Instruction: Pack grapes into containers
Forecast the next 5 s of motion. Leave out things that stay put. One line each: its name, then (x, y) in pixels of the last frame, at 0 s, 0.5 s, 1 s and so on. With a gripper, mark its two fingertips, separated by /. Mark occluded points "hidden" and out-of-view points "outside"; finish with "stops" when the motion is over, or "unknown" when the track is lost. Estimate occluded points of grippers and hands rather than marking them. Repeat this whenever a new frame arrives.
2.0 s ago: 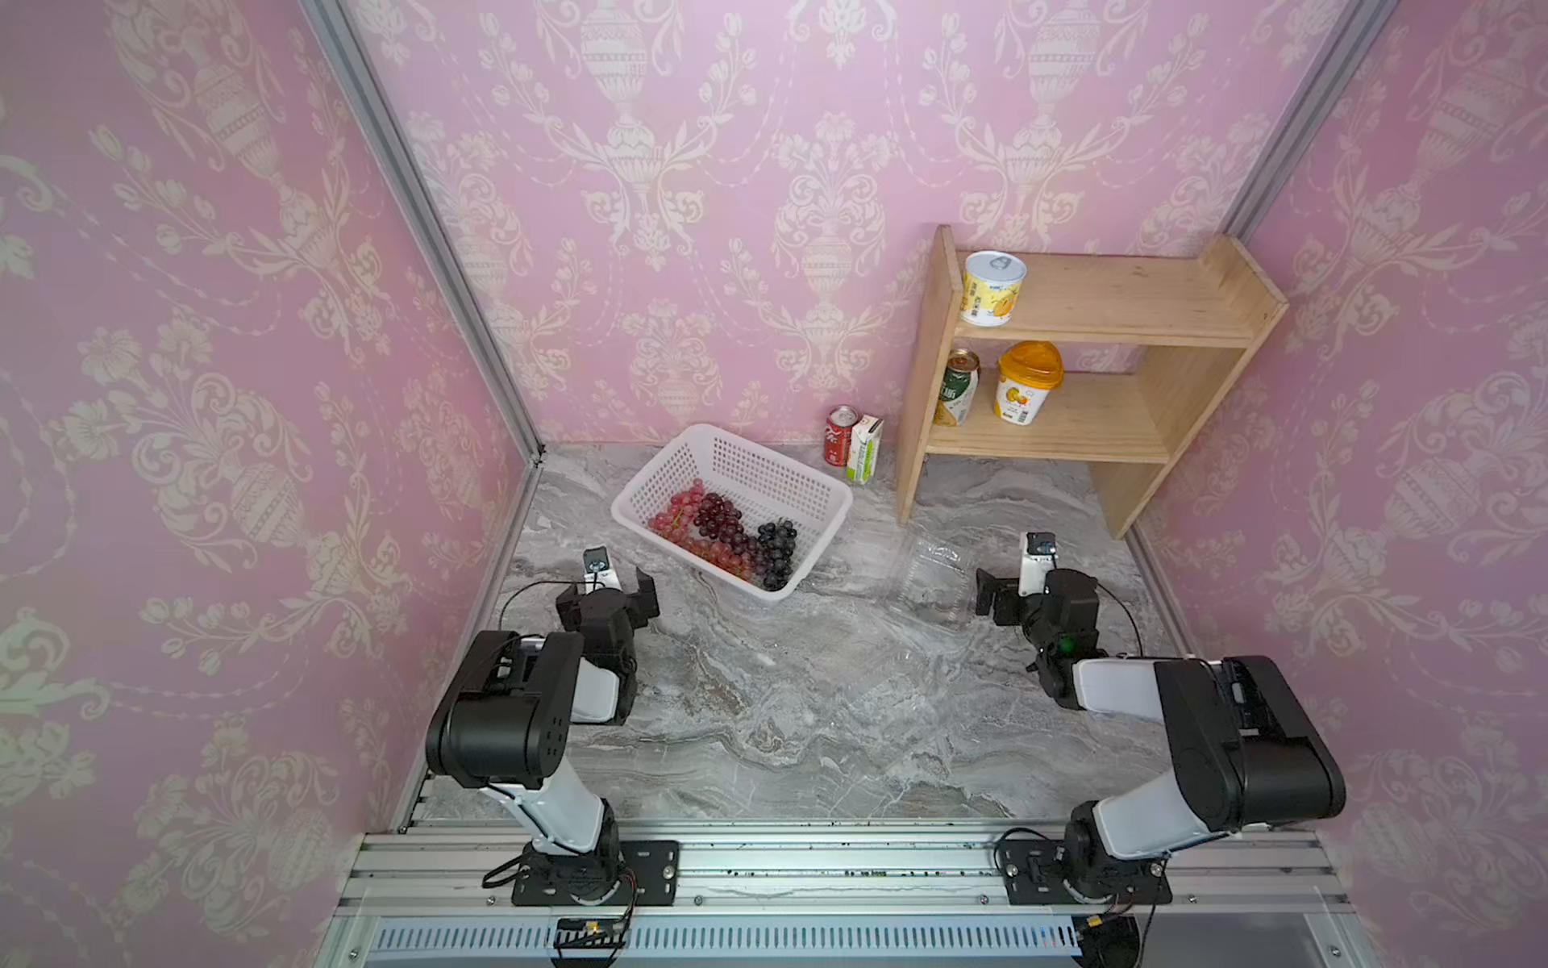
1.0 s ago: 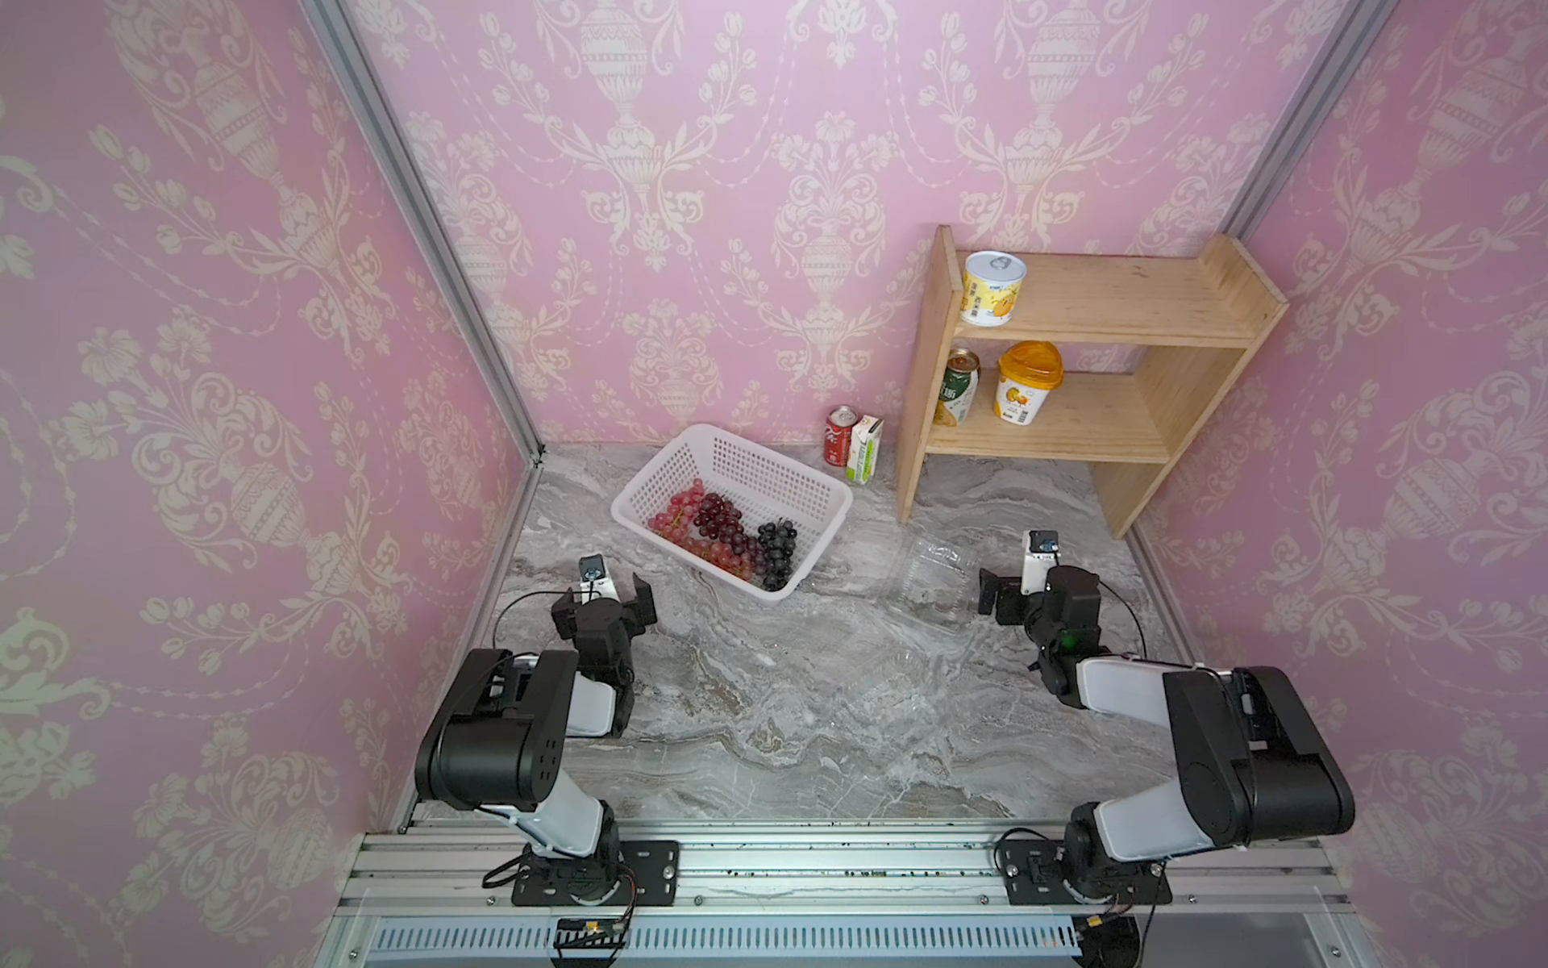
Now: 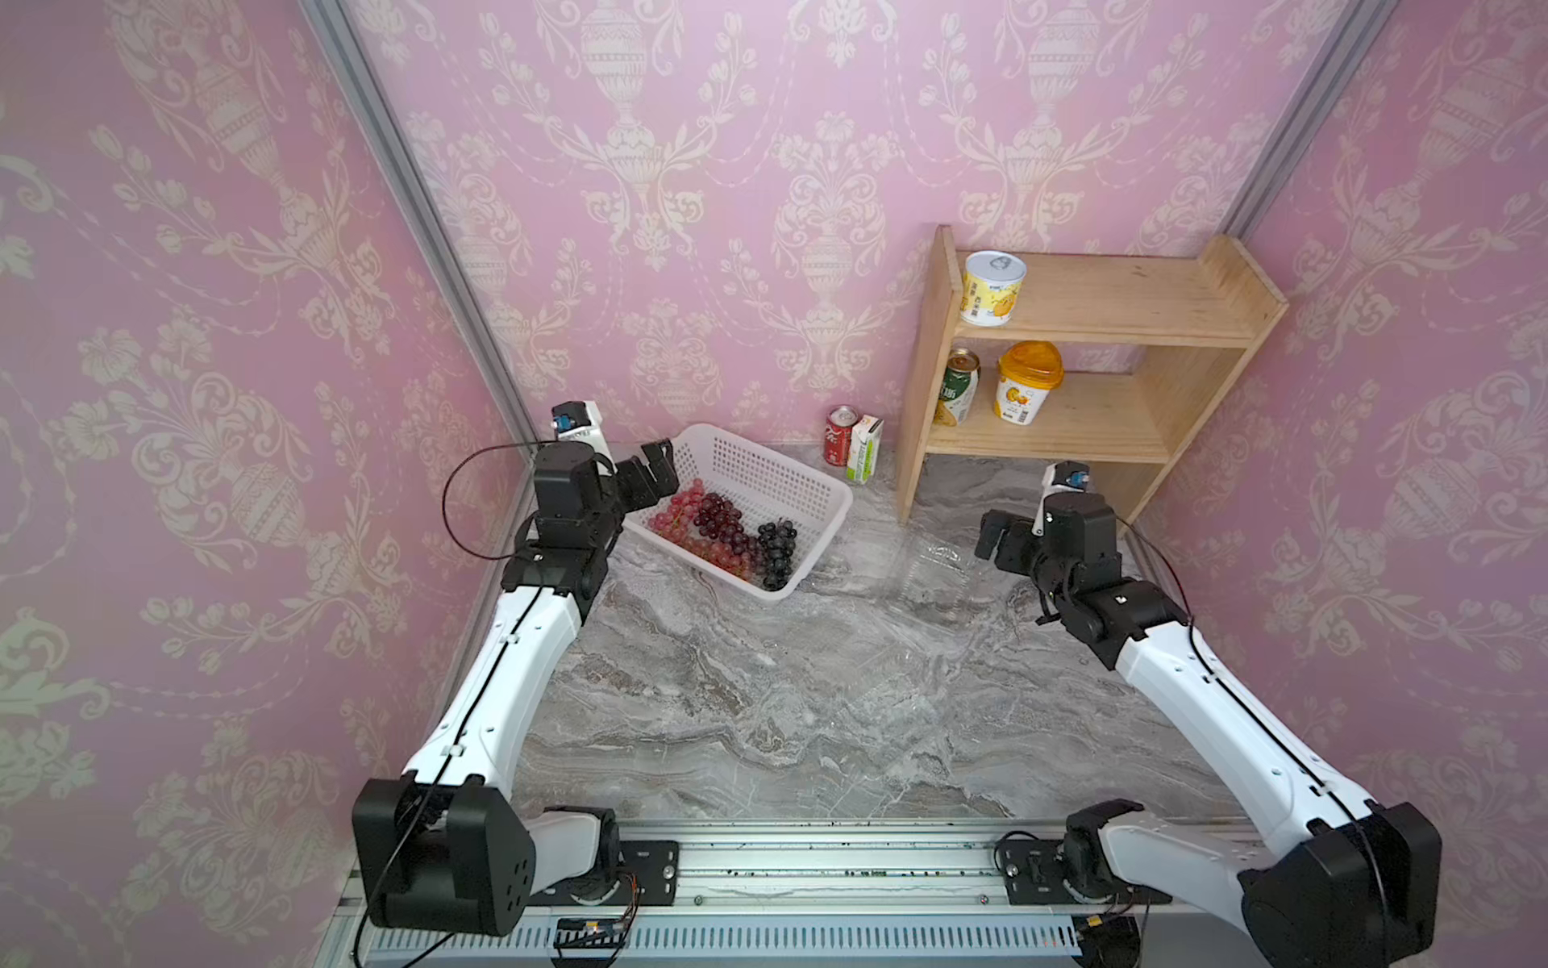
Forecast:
dark red grape bunch: (723, 523) (723, 523) (723, 523) (723, 523) (729, 524) (751, 524) (762, 523) stops
robot's left gripper: (614, 464)/(671, 446) (680, 480)/(733, 464) (694, 472)/(745, 460) (694, 482)/(742, 470) (712, 518)/(755, 508) (749, 522)/(791, 509) (743, 503)/(784, 487) (720, 502)/(762, 488) (741, 516)/(779, 506) (748, 519)/(776, 511) (754, 520)/(774, 514)
robot's right gripper: (984, 518)/(1049, 533) (921, 541)/(985, 538) (870, 543)/(933, 531) (833, 527)/(894, 513) (831, 542)/(891, 527) (843, 554)/(903, 538) (846, 558)/(906, 544) stops

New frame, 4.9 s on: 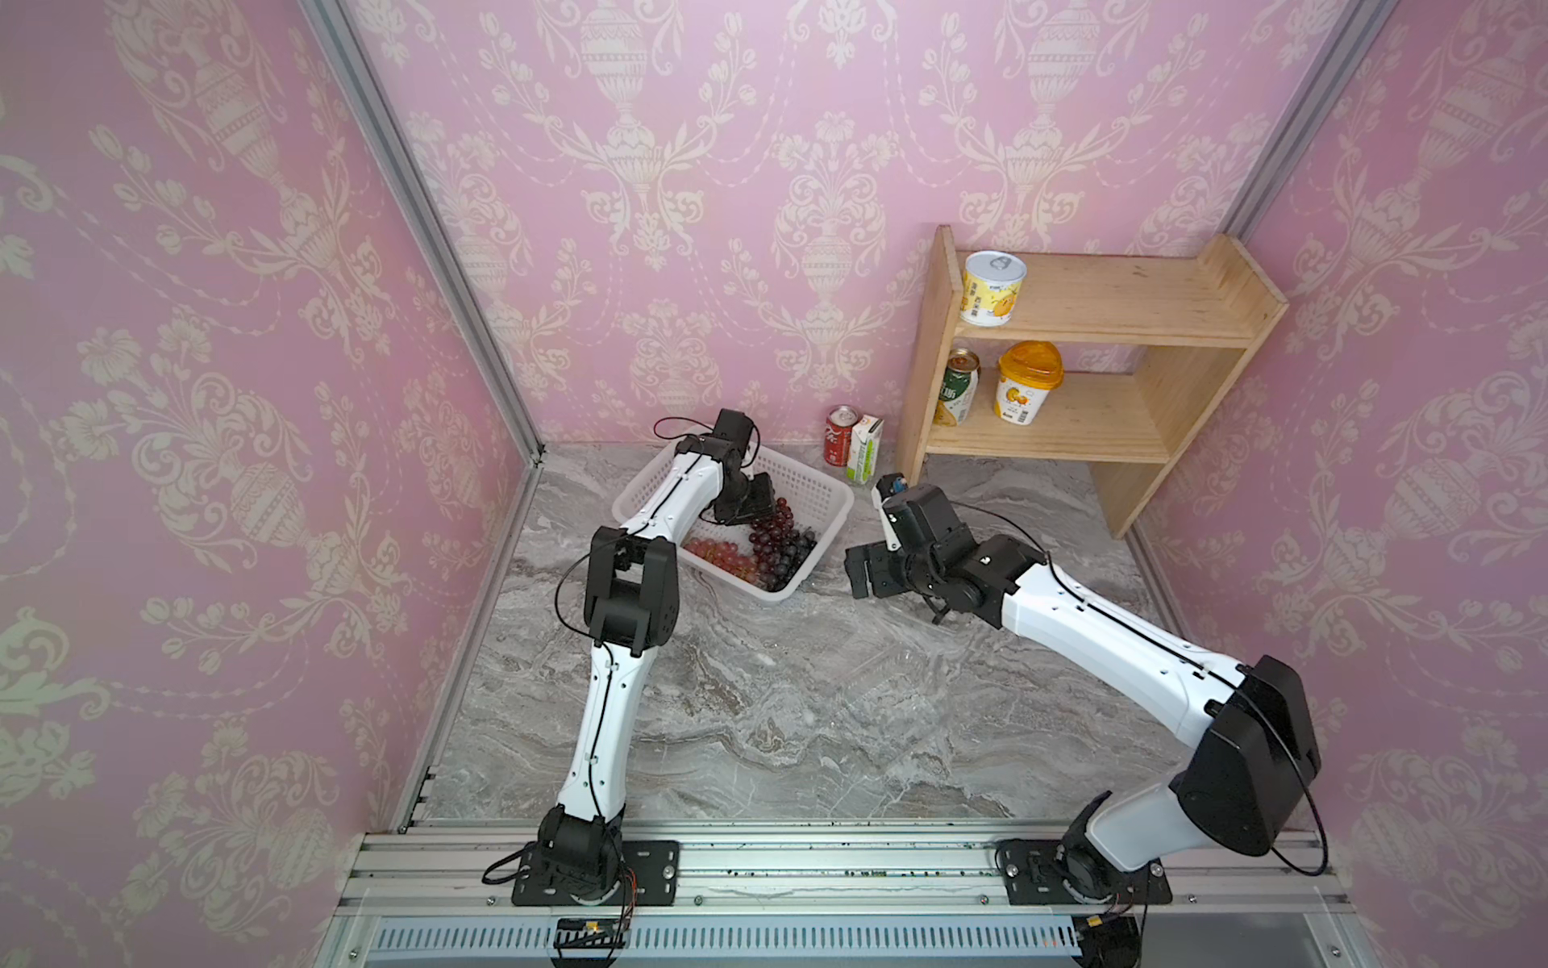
dark red grape bunch: (772, 525) (775, 523) (777, 518) (778, 508) (772, 508) (767, 508) (762, 506) stops
robot's left gripper: (752, 520)/(775, 513) (761, 519)/(776, 515) (768, 512)/(781, 508) (770, 496)/(782, 492) (767, 489)/(779, 485) (759, 499)/(772, 494) (756, 495)/(769, 490) stops
robot's right gripper: (847, 565)/(906, 551) (848, 568)/(907, 554) (848, 572)/(908, 559) (848, 571)/(908, 559) (843, 524)/(899, 528) (805, 521)/(840, 526) (800, 514)/(828, 517) (782, 492)/(806, 496) (779, 497)/(798, 502) (777, 494)/(792, 499) (774, 490)/(785, 494)

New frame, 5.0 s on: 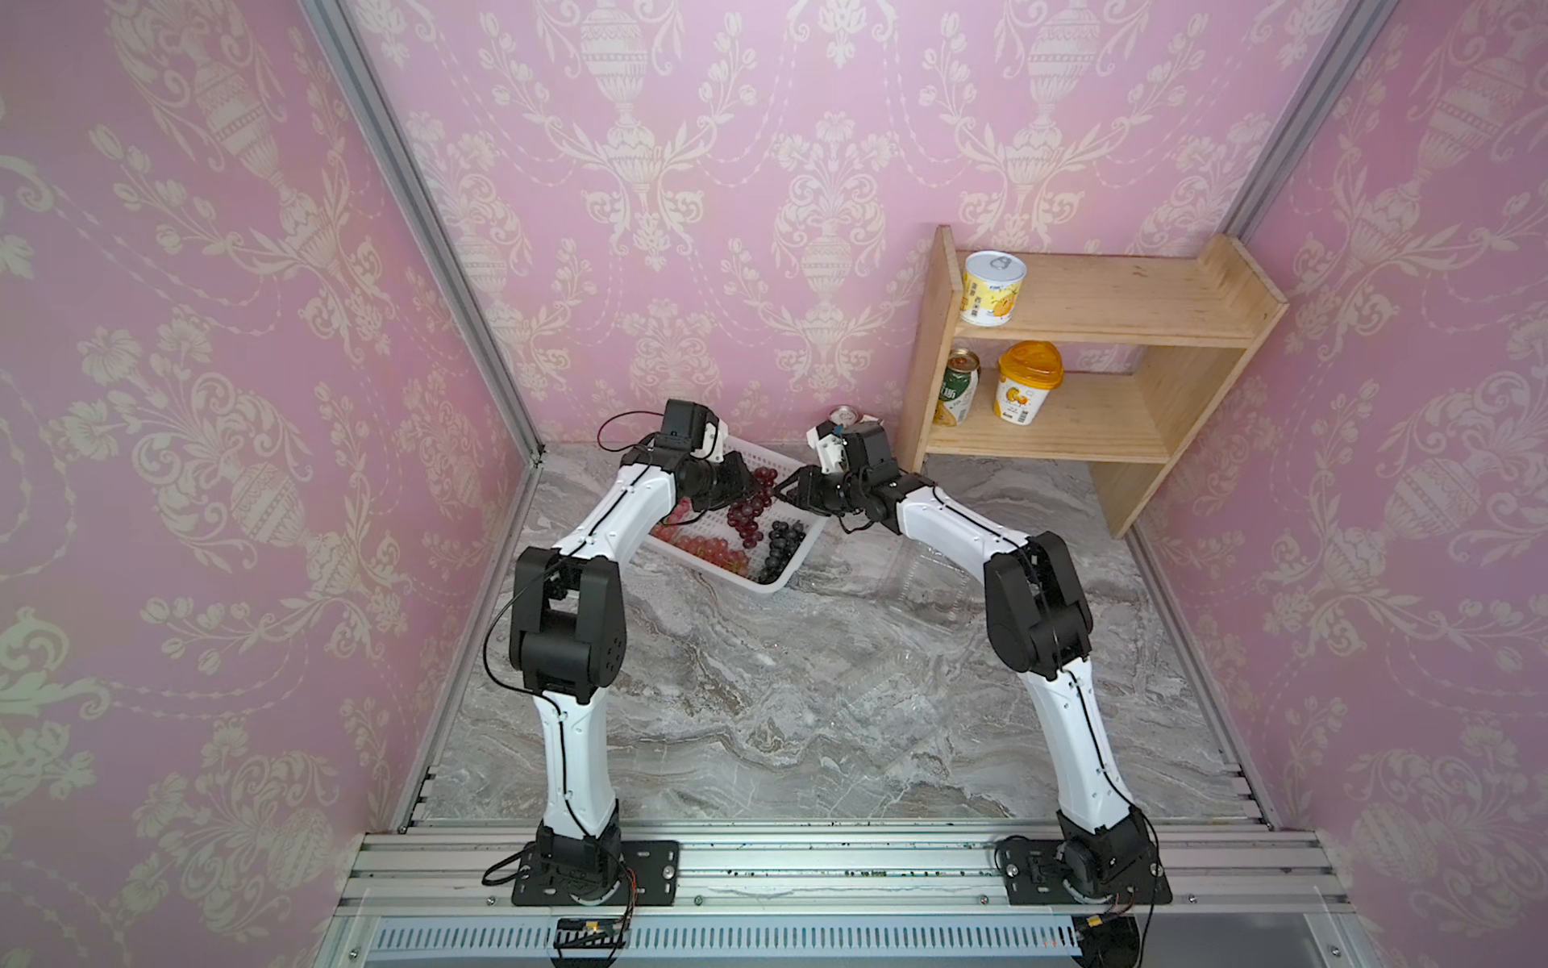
dark red grape bunch: (752, 501) (750, 499) (756, 499) (763, 499) (764, 499) (764, 499) (764, 503) (767, 510) (771, 513) (781, 485) (816, 475)
robot's left gripper: (747, 491)/(759, 486) (746, 489)/(758, 484) (753, 485)/(765, 480) (757, 487)/(768, 482) (758, 484)/(769, 479) (758, 485)/(769, 480) (756, 486)/(771, 479) (752, 489)/(772, 479) (718, 495)/(759, 472) (706, 479)/(747, 456) (701, 483)/(741, 458)
robot's right gripper: (774, 490)/(786, 494) (773, 489)/(783, 493) (785, 491)/(794, 494) (784, 486)/(791, 488) (784, 485)/(789, 487) (785, 485)/(786, 485) (786, 487)/(786, 487) (789, 490)/(790, 491) (787, 486)/(788, 486) (778, 439)/(779, 439) (831, 437)/(832, 437)

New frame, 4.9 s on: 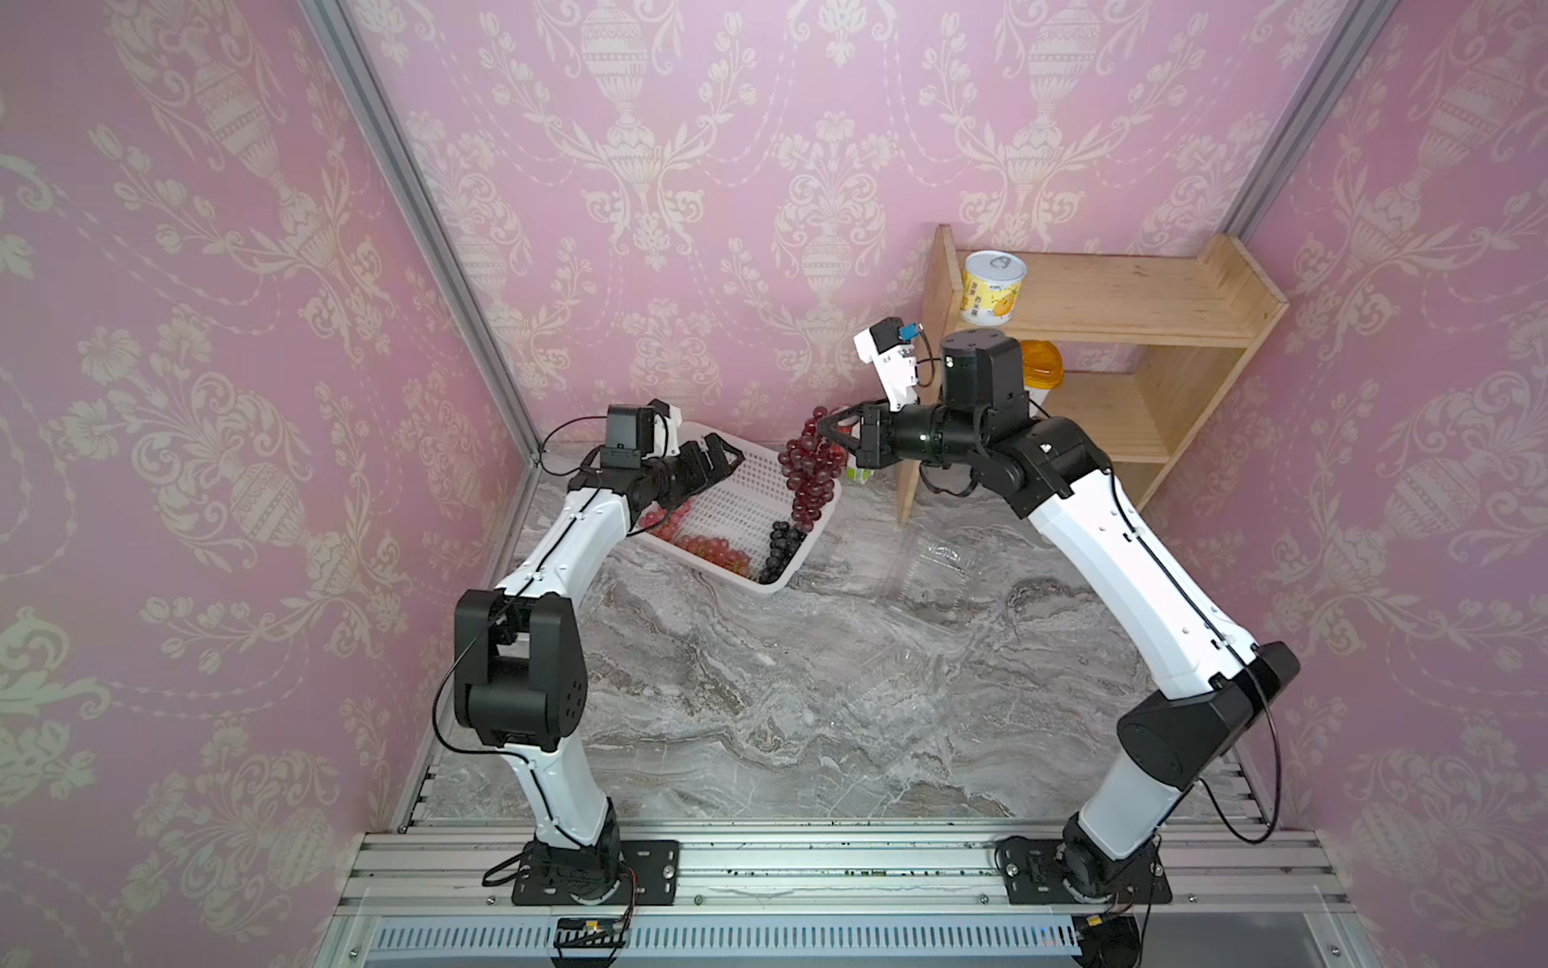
dark red grape bunch: (810, 462) (854, 559) (881, 635) (887, 675) (893, 697) (894, 699) (895, 701) (895, 703) (892, 707) (874, 693) (863, 682)
clear plastic clamshell container: (893, 716) (893, 716) (893, 716) (893, 716) (893, 716) (893, 716) (893, 716) (893, 716) (882, 712) (861, 689) (851, 675)
robot's right gripper: (821, 427)/(822, 427) (868, 541)/(868, 541) (893, 602)/(894, 602) (892, 655)/(893, 655) (887, 679)/(888, 679) (888, 691)/(889, 691) (892, 678)/(894, 678) (859, 697)/(894, 690) (814, 705)/(860, 699) (774, 653)/(820, 647) (856, 621)/(895, 615)

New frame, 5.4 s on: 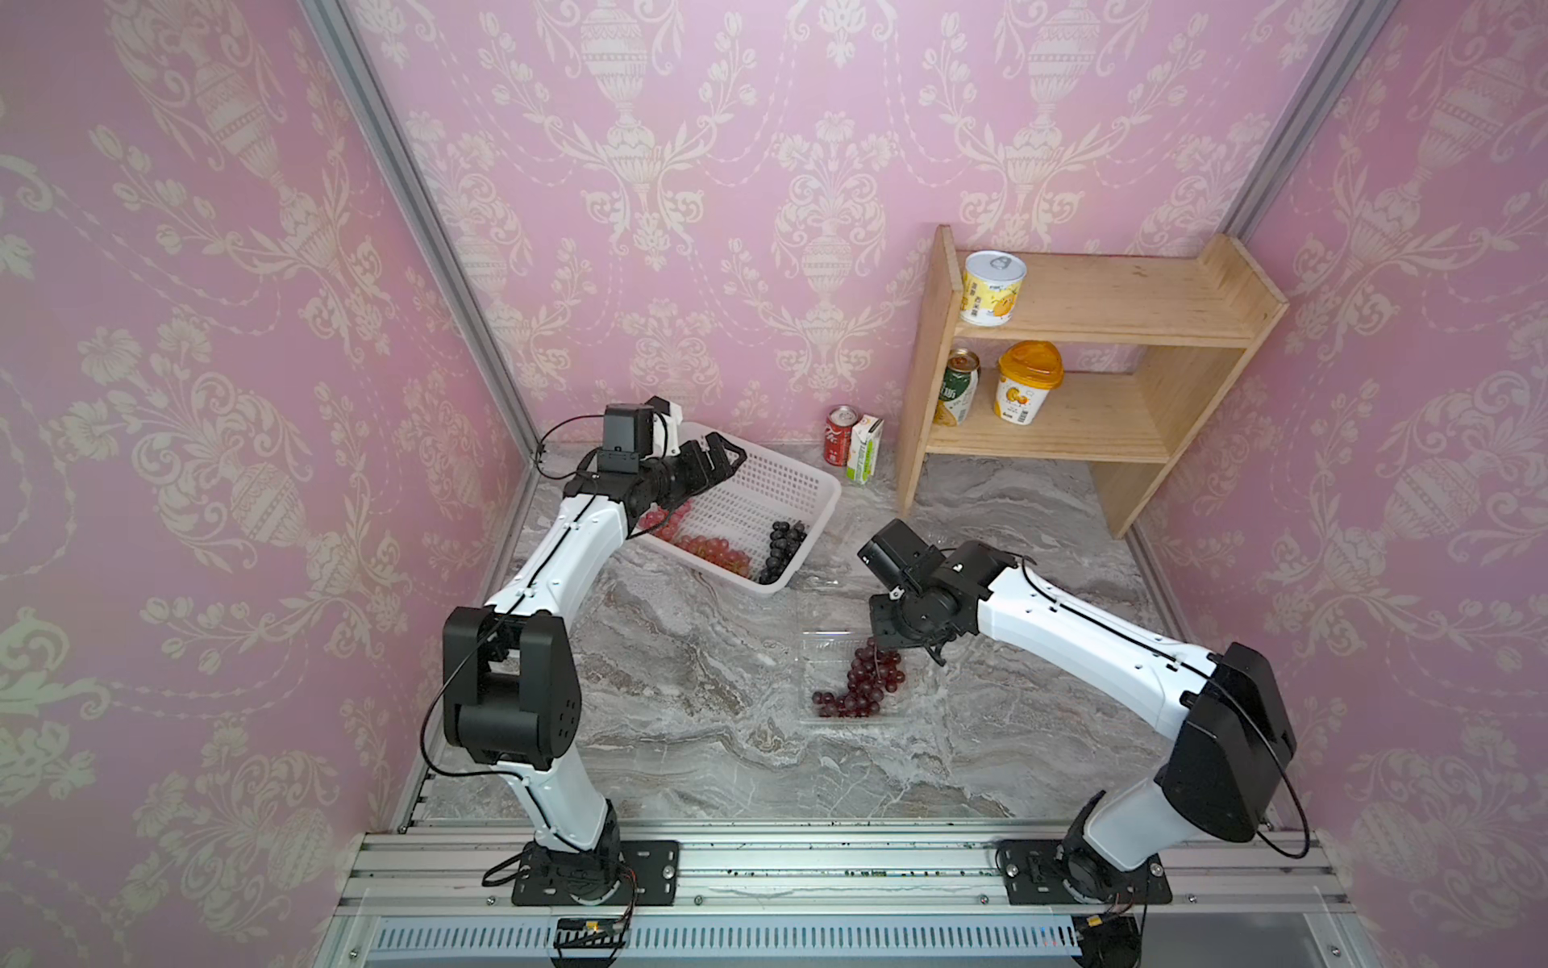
dark red grape bunch: (863, 682) (863, 682) (863, 682) (863, 681) (850, 673) (834, 667) (838, 675) (832, 673) (825, 670) stops
robot's right gripper: (880, 632)/(907, 630) (876, 636)/(896, 635) (881, 632)/(891, 631) (882, 633)/(884, 633) (849, 627)/(850, 627) (843, 648)/(844, 648) (872, 669)/(873, 669) (877, 699)/(878, 699) (851, 679)/(852, 679) stops

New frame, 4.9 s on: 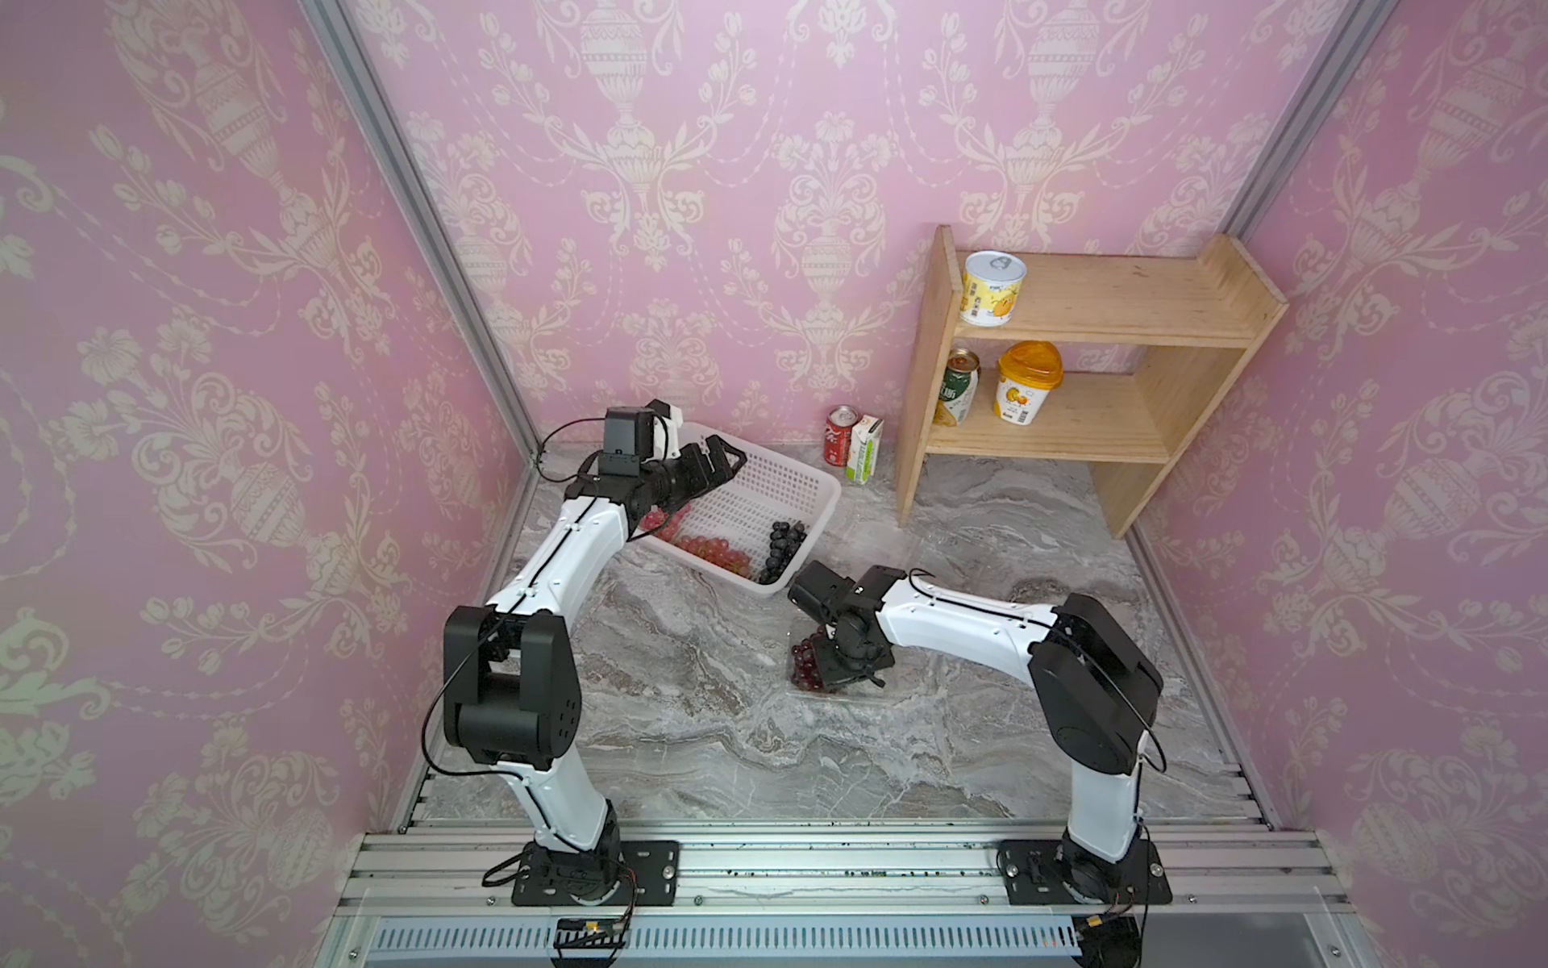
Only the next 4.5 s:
robot's left gripper: (704, 482)/(744, 458) (704, 482)/(744, 458) (704, 483)/(744, 458) (689, 472)/(731, 445) (724, 491)/(765, 464) (761, 518)/(803, 496) (761, 535)/(795, 526) (768, 534)/(792, 528) (767, 520)/(785, 513) (764, 525)/(783, 516)
robot's right gripper: (845, 674)/(846, 673) (850, 667)/(857, 665) (838, 644)/(878, 635) (793, 550)/(857, 537) (793, 503)/(853, 499) (824, 514)/(885, 512) (832, 524)/(893, 523) (831, 532)/(890, 532) stops

